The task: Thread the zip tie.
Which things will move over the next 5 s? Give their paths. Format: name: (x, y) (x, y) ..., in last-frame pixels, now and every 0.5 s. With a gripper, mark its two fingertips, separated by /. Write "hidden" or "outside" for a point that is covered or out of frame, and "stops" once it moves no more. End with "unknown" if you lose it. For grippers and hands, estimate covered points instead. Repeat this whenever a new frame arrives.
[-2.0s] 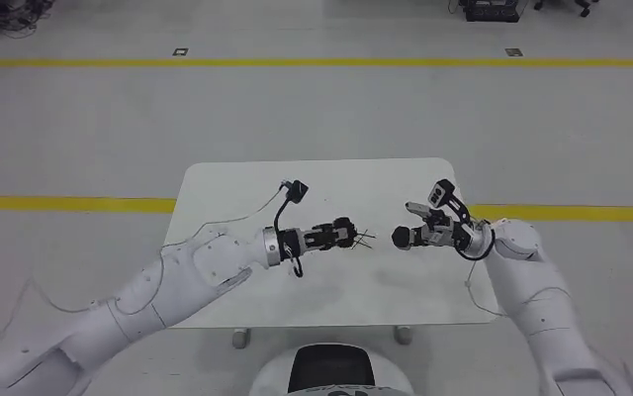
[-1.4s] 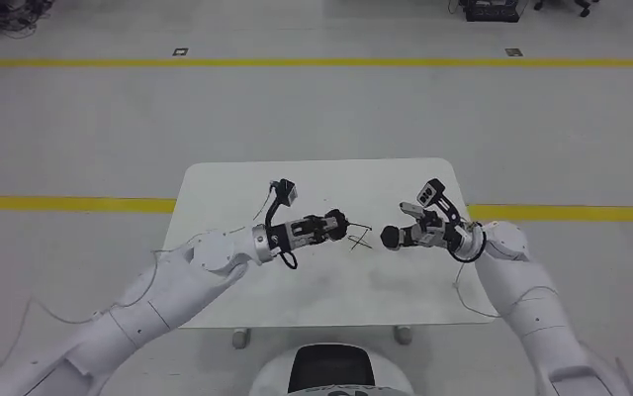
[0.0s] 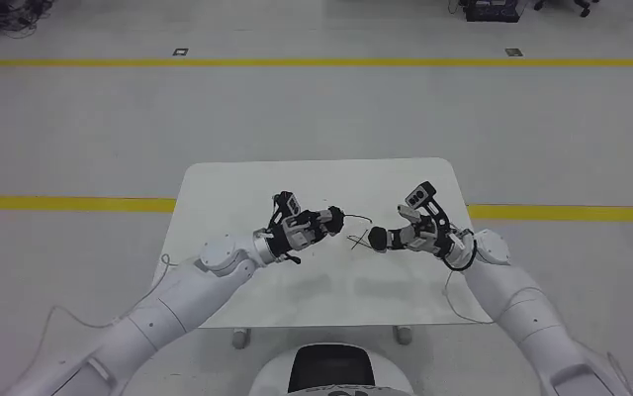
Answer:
black zip tie: (353, 216) (354, 219) (356, 221) (357, 223) (358, 224) (358, 224) (359, 223) (374, 219) (394, 214) (406, 215) (400, 218)
robot's left gripper: (342, 214)/(342, 213) (346, 222)/(346, 221) (346, 221)/(345, 221) (345, 221)/(344, 220) (346, 223)/(346, 223) (345, 223)/(345, 223) (345, 222)/(345, 222) (339, 235)/(323, 196) (338, 237)/(321, 195) (338, 237)/(321, 195) (350, 245)/(324, 196)
robot's right gripper: (402, 206)/(368, 239) (394, 210)/(366, 235) (382, 218)/(369, 230) (376, 224)/(375, 225) (379, 221)/(373, 226) (376, 223)/(375, 224) (375, 223)/(375, 224) (394, 216)/(393, 216) (402, 213)/(401, 213) (424, 213)/(423, 214) (419, 215)/(418, 216)

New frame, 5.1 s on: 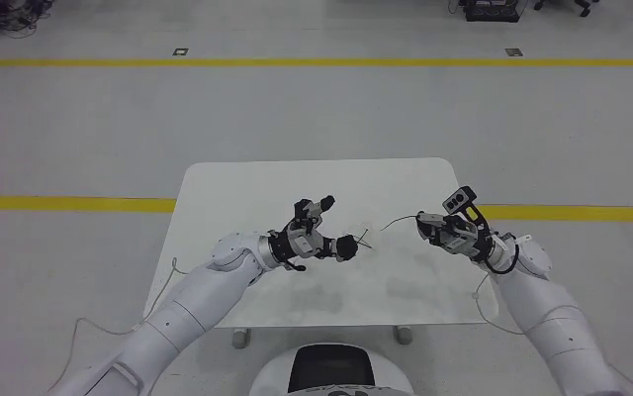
black zip tie: (399, 219) (393, 221) (386, 223) (379, 228) (371, 234) (367, 236) (365, 241) (364, 245) (363, 248) stops
robot's left gripper: (356, 249)/(330, 198) (365, 254)/(350, 210) (367, 263)/(361, 222) (370, 265)/(363, 222) (376, 265)/(371, 226) (375, 256)/(372, 228) (372, 248)/(370, 232) (374, 250)/(373, 238) (375, 252)/(375, 243) stops
robot's right gripper: (417, 216)/(416, 217) (412, 215)/(411, 216) (402, 219)/(402, 220) (396, 224)/(395, 224) (387, 229)/(387, 230) (385, 230)/(385, 231) (386, 244)/(386, 244) (382, 247)/(381, 248) stops

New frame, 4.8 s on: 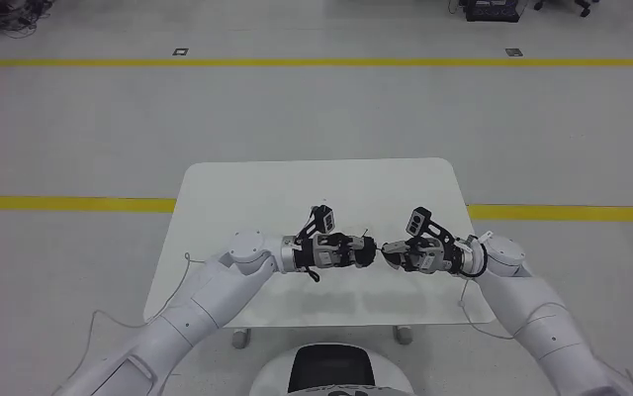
black zip tie: (363, 249) (362, 251) (362, 253) (362, 254) (361, 253) (357, 249) (354, 249) (351, 248) (333, 241) (325, 234) (324, 233)
robot's left gripper: (374, 250)/(374, 244) (376, 253)/(376, 246) (377, 255)/(377, 251) (378, 256)/(378, 254) (377, 255)/(377, 255) (373, 249)/(373, 249) (366, 251)/(366, 251) (365, 253)/(365, 253) (348, 247)/(348, 247) (338, 235)/(338, 235) (338, 235)/(338, 234)
robot's right gripper: (381, 249)/(381, 250) (378, 252)/(378, 252) (377, 252)/(377, 253) (376, 253)/(376, 254) (380, 248)/(378, 253) (406, 219)/(383, 267) (407, 219)/(384, 267) (407, 219)/(384, 267) (407, 219)/(384, 267) (408, 211)/(386, 259) (408, 210)/(392, 256)

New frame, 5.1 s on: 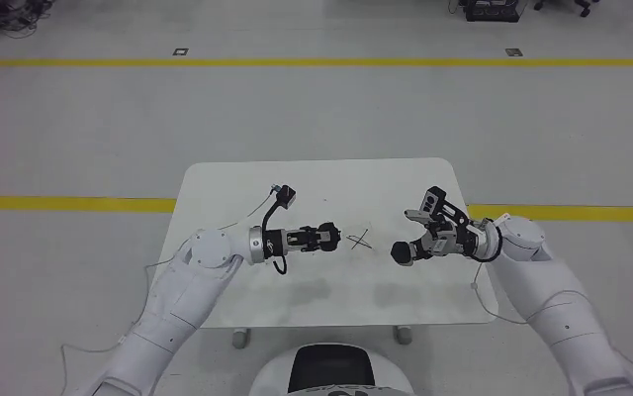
robot's right gripper: (408, 210)/(392, 256) (400, 211)/(401, 248) (384, 218)/(408, 233) (375, 232)/(412, 232) (365, 237)/(403, 233) (360, 242)/(393, 215) (358, 249)/(388, 219) (354, 254)/(379, 219) (350, 258)/(374, 222) (349, 257)/(371, 221) (354, 248)/(366, 231)

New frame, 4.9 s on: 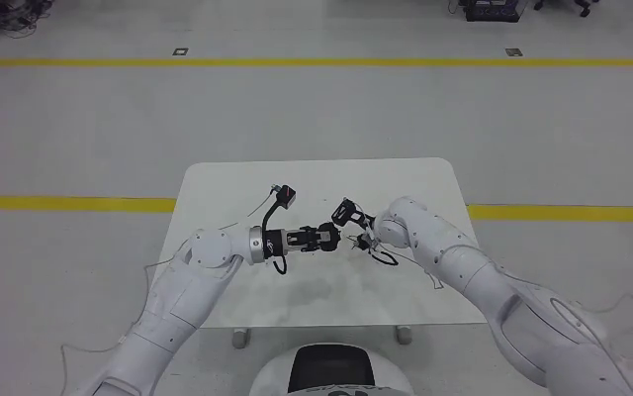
robot's right gripper: (353, 247)/(366, 230) (355, 249)/(364, 237) (356, 246)/(361, 239) (356, 247)/(360, 241) (358, 245)/(358, 244) (354, 247)/(360, 238) (357, 244)/(357, 244) (353, 238)/(354, 237) stops

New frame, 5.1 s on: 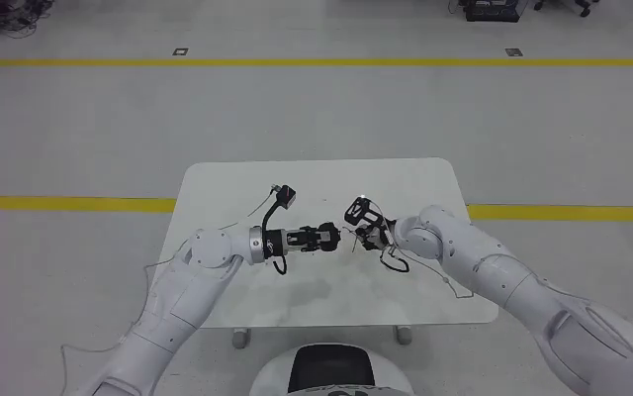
black zip tie: (357, 235) (356, 220) (362, 218) (373, 224) (374, 229) (366, 230) (364, 228) (365, 226) (361, 223) (356, 221) (356, 221)
robot's right gripper: (357, 238)/(357, 238) (351, 219)/(351, 219) (354, 215)/(354, 215) (366, 231)/(367, 231) (376, 228)/(376, 228) (364, 231)/(364, 231) (363, 225)/(363, 225) (363, 227)/(363, 226) (359, 224)/(359, 223) (354, 222)/(354, 222) (355, 221)/(355, 220)

